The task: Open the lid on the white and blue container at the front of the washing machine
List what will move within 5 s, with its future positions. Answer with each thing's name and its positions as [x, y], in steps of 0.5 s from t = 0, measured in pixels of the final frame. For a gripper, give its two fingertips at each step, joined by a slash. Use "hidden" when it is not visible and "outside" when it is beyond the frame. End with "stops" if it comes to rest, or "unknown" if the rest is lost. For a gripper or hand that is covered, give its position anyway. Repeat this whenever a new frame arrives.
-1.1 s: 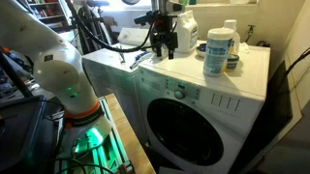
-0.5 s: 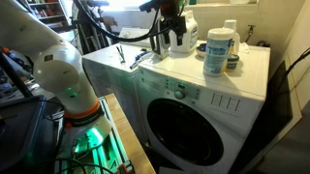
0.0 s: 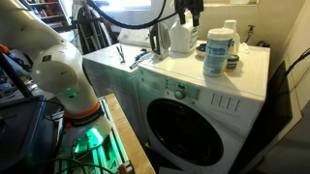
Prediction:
white flip lid of wipes canister: [221, 31] [221, 31] [221, 31] [221, 31] [221, 31] [221, 31] [221, 31] [220, 31] [219, 31] [218, 30] [216, 20]
gripper: [196, 26]/[184, 25] [203, 26]/[188, 22] [221, 25]/[205, 17] [232, 30]/[217, 19] [235, 32]/[221, 20] [237, 32]/[223, 20] [235, 33]/[221, 22] [234, 34]/[219, 22] [232, 32]/[218, 19] [230, 26]/[216, 14] [224, 16]/[210, 4]

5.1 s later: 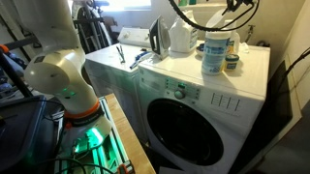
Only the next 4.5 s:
white flip lid of wipes canister: [216, 19] [210, 18] [204, 18] [199, 22] [197, 28] [197, 31] stops
gripper: [222, 15]/[208, 3] [212, 12]/outside [203, 18]/[190, 6] [198, 26]/[185, 16] [198, 32]/[184, 24] [199, 34]/[185, 26] [200, 26]/[185, 19] [211, 10]/[194, 4] outside outside

